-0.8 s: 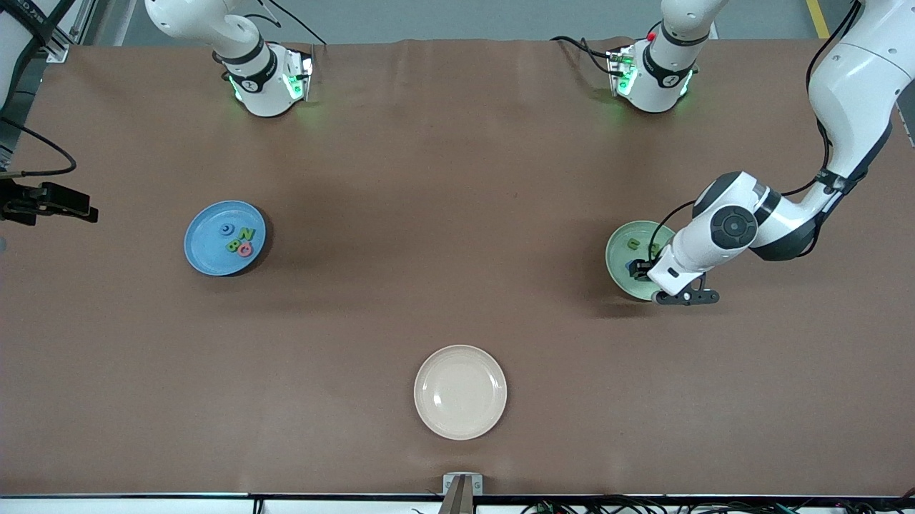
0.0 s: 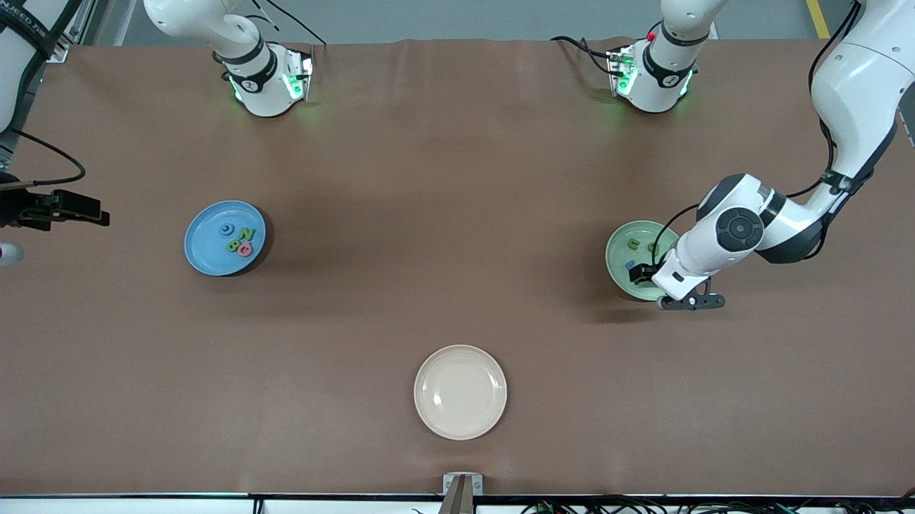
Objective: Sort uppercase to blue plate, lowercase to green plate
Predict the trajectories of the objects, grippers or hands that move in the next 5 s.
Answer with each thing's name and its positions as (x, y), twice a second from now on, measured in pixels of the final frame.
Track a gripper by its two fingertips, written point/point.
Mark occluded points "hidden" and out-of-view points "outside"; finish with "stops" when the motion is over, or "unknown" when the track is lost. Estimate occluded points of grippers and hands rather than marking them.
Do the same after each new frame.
robot's left gripper: (638, 282)/(675, 280) (641, 273)/(677, 276) (649, 259)/(685, 265) (670, 250)/(707, 257) (733, 246)/(779, 251) (788, 228)/(842, 227) (814, 225)/(872, 221) (813, 205)/(871, 200) (807, 203)/(864, 198) (799, 202)/(857, 198) (799, 202)/(856, 198)
robot's right gripper: (52, 226)/(107, 221) (40, 229)/(96, 219) (28, 223)/(86, 212) (38, 212)/(94, 201) (43, 205)/(101, 194) (37, 204)/(96, 194) (39, 202)/(98, 193) (42, 185)/(102, 173) (42, 184)/(102, 173) stops

